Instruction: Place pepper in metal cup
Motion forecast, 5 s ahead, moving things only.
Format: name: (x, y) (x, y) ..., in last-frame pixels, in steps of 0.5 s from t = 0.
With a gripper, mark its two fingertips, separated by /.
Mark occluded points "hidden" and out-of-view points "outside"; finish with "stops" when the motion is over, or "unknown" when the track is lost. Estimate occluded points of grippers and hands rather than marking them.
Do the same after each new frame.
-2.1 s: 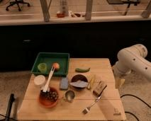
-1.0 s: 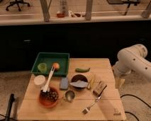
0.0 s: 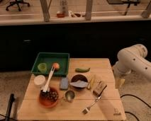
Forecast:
robot gripper: (117, 89)/(119, 87) (117, 89)/(119, 87) (116, 88)/(118, 87) (113, 87)/(115, 86) (111, 85)/(113, 85) (108, 84)/(110, 84) (106, 83)/(108, 83) (103, 82)/(105, 82) (101, 80)/(103, 81) (99, 80)/(101, 81) (98, 79)/(99, 80)

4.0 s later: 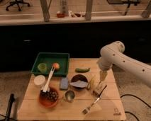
robot gripper: (101, 80)/(103, 81) (99, 80)/(101, 81) (98, 79)/(99, 80) (96, 79)/(97, 80) (94, 78)/(96, 79) (93, 77)/(94, 79) (91, 78)/(92, 80) (91, 77)/(92, 79) (88, 74)/(89, 77) (84, 72)/(86, 75) (80, 70)/(83, 73)

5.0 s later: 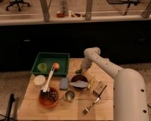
green pepper: (82, 71) (81, 71) (81, 72) (80, 73) (79, 73) (78, 74) (78, 75) (77, 76) (76, 76) (76, 77) (75, 78)
robot gripper: (80, 70)/(83, 73) (80, 70)/(82, 74) (79, 71)/(81, 75) (78, 72)/(81, 75) (78, 72)/(80, 76) (77, 73)/(80, 77) (76, 73)/(79, 77) (75, 74)/(78, 78) (75, 75)/(78, 79) (74, 75)/(77, 79) (73, 76)/(77, 80)

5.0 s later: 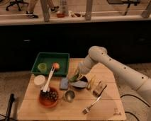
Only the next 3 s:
green pepper: (75, 78) (74, 79) (73, 81) (72, 83) (71, 84) (71, 86) (71, 89)
robot gripper: (73, 76)/(77, 80) (72, 78)/(76, 82) (71, 79)/(75, 83) (70, 81)/(75, 85) (69, 83)/(74, 86) (69, 84)/(74, 88) (69, 87)/(74, 90)

